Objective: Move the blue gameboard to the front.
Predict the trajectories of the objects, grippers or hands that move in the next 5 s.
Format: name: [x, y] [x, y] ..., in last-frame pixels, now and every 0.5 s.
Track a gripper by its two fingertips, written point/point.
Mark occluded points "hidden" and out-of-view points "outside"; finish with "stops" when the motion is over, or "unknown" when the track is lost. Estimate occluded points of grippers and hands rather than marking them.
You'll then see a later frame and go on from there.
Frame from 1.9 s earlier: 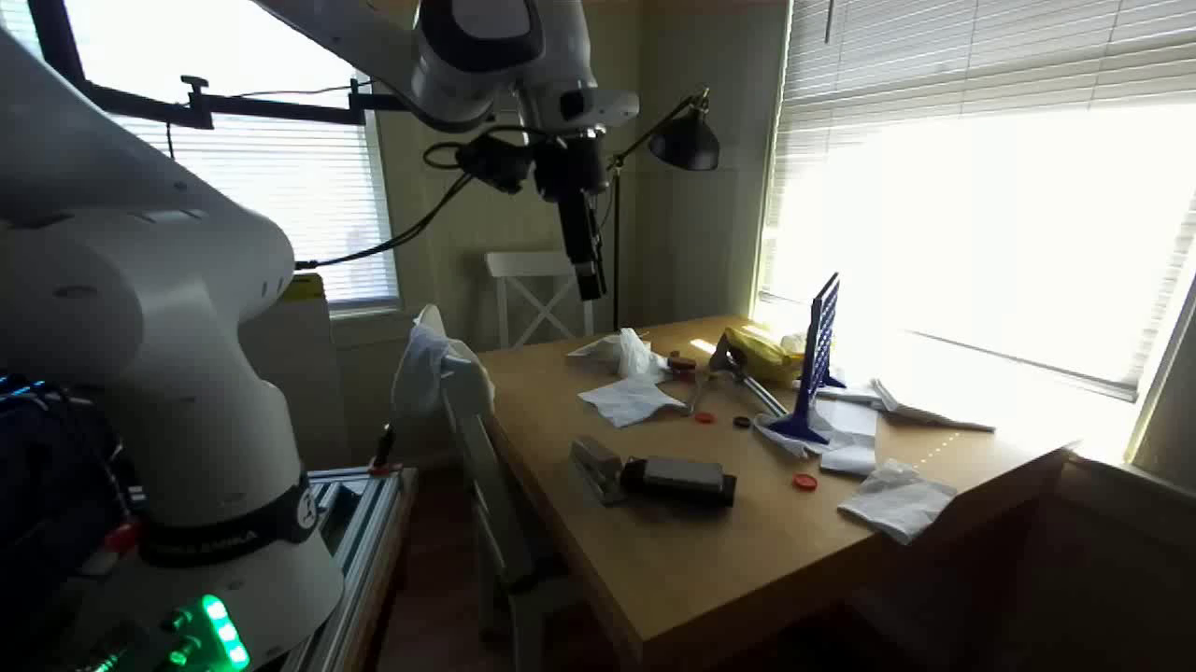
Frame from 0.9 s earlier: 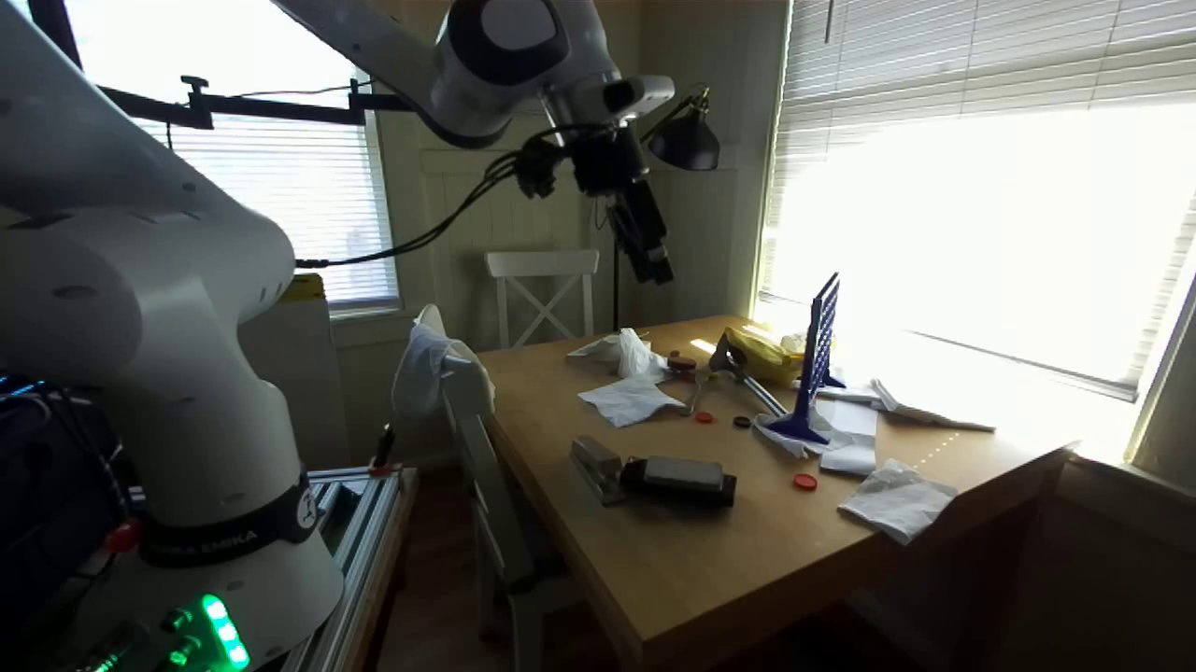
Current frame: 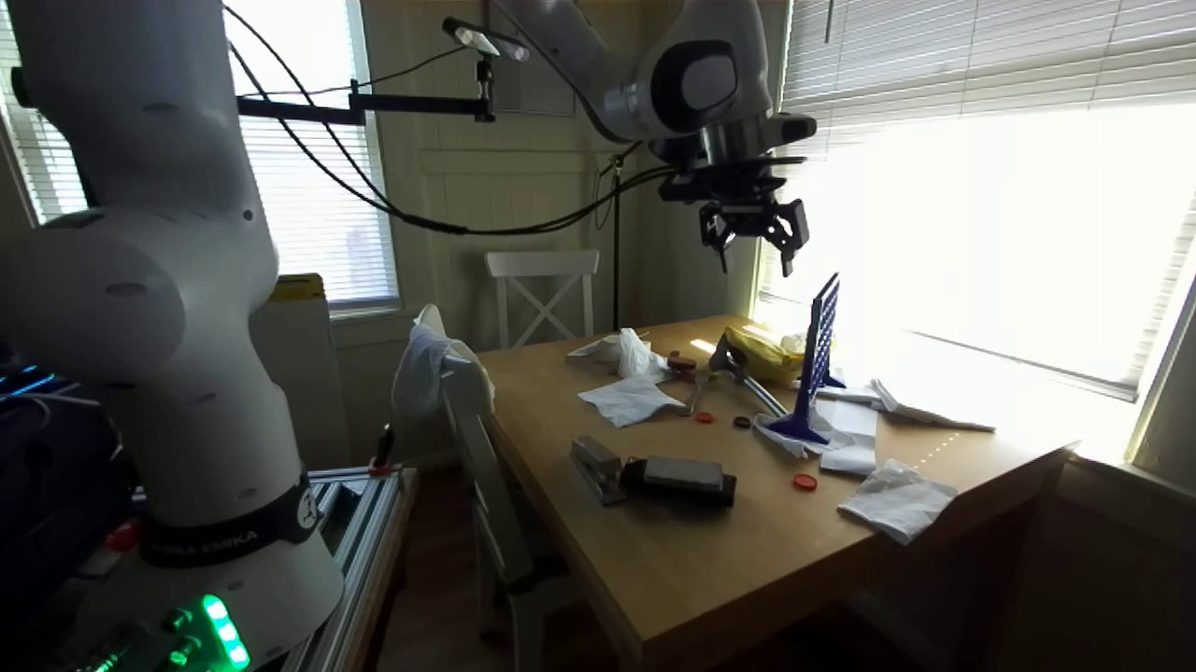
blue gameboard: [817, 358] [817, 358] [817, 358] [817, 358] [817, 358] [820, 358] [825, 354] [832, 323] [841, 283] [833, 260] [803, 255]
gripper: [787, 274]/[732, 271] [822, 269]/[762, 269] [821, 270]/[762, 270] [845, 279]/[786, 280] [847, 286]/[790, 289] [852, 301]/[816, 304] [842, 306]/[829, 307] [838, 279]/[827, 279] [856, 237]/[845, 238] [856, 208]/[845, 211] [838, 210]/[828, 212]

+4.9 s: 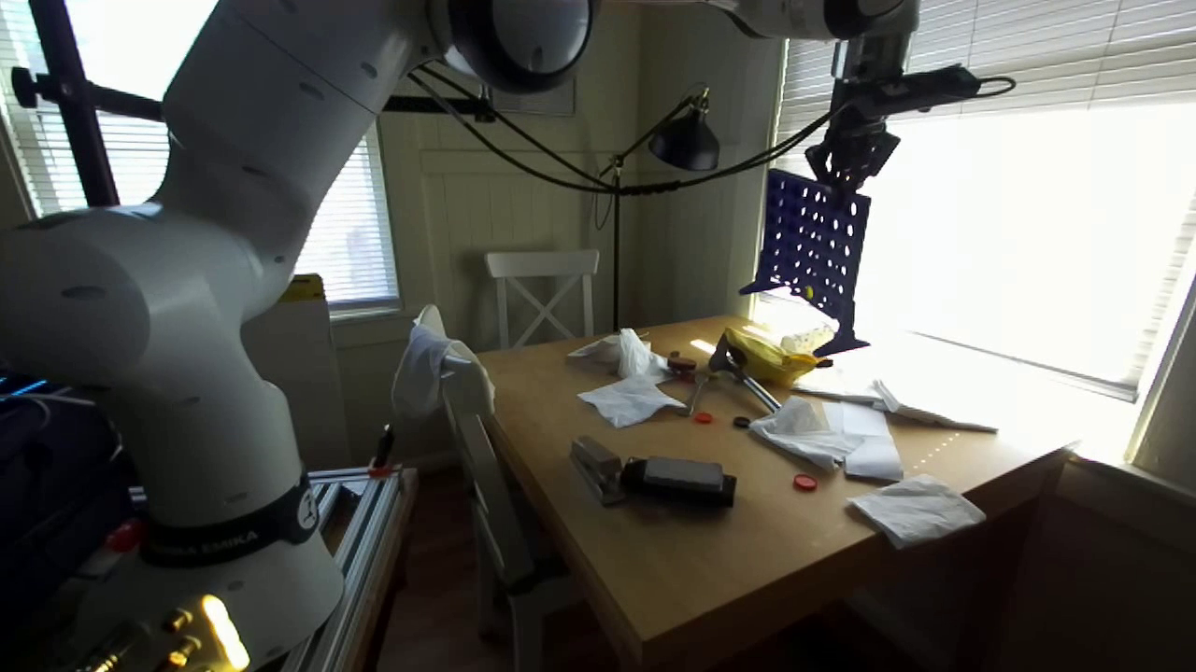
blue gameboard: [811, 250] [757, 289] [759, 309] [757, 334] [753, 349] [746, 361] [738, 371] [737, 375] [736, 376] stops
gripper: [846, 207]/[836, 209] [799, 248]/[790, 248] [798, 258]/[788, 258] [808, 291]/[799, 292] [806, 309]/[797, 310] [797, 324]/[788, 324] [790, 335]/[781, 335] [788, 339]/[779, 340] [780, 336]/[772, 337] stops

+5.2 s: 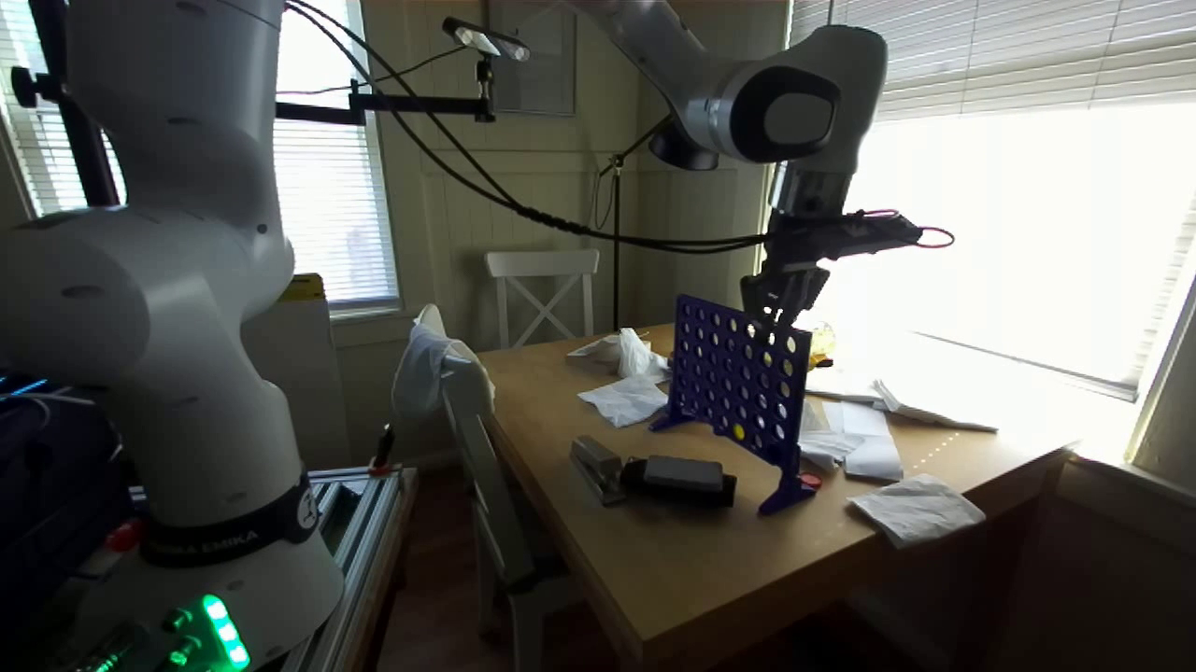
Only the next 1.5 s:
gripper: [780, 340]/[762, 345] [785, 289]/[740, 298] [764, 219]/[708, 215] [766, 214]/[698, 205]

